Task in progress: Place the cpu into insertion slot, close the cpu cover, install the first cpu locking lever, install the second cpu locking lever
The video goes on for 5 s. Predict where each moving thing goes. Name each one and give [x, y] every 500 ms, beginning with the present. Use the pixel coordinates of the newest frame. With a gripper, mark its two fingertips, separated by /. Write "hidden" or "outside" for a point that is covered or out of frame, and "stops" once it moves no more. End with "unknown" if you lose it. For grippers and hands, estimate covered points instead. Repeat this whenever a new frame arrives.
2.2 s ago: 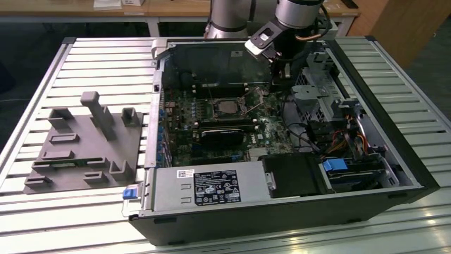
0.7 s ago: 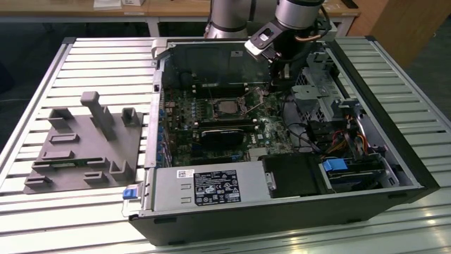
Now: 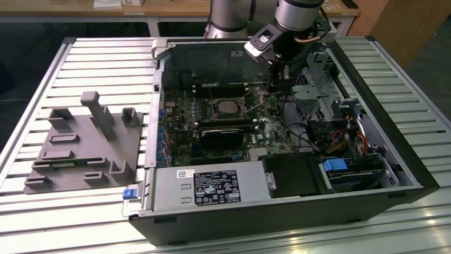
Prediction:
gripper: [272, 91]/[272, 91] [272, 91]/[272, 91] [272, 94]/[271, 94] [271, 95]/[271, 95] [271, 95]/[271, 95] [271, 96]/[271, 95] [270, 96]/[270, 96] [270, 96]/[270, 96] [267, 96]/[267, 96] stops

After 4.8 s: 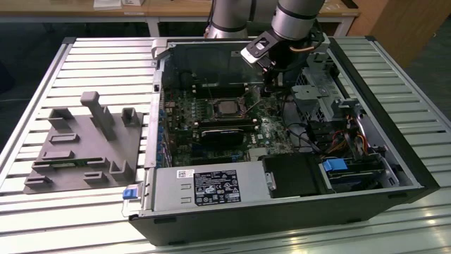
metal cpu cover: [250, 99] [248, 99] [246, 98] [244, 97] [243, 98] [241, 98] [240, 98] [238, 98] stops
gripper: [266, 96]/[266, 96] [263, 96]/[263, 96] [258, 97]/[258, 96] [253, 97]/[253, 97] [250, 97]/[250, 97] [248, 97]/[248, 97] [247, 97]/[247, 97] [245, 97]/[245, 97] [243, 98]/[243, 98] stops

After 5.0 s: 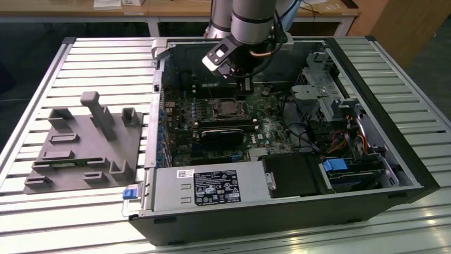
metal cpu cover: [235, 99] [234, 100] [232, 101] [231, 102] [230, 103] [230, 105] stops
gripper: [242, 99]/[241, 99] [239, 100]/[239, 100] [237, 101]/[237, 101] [235, 102]/[235, 101] [233, 102]/[233, 102] stops

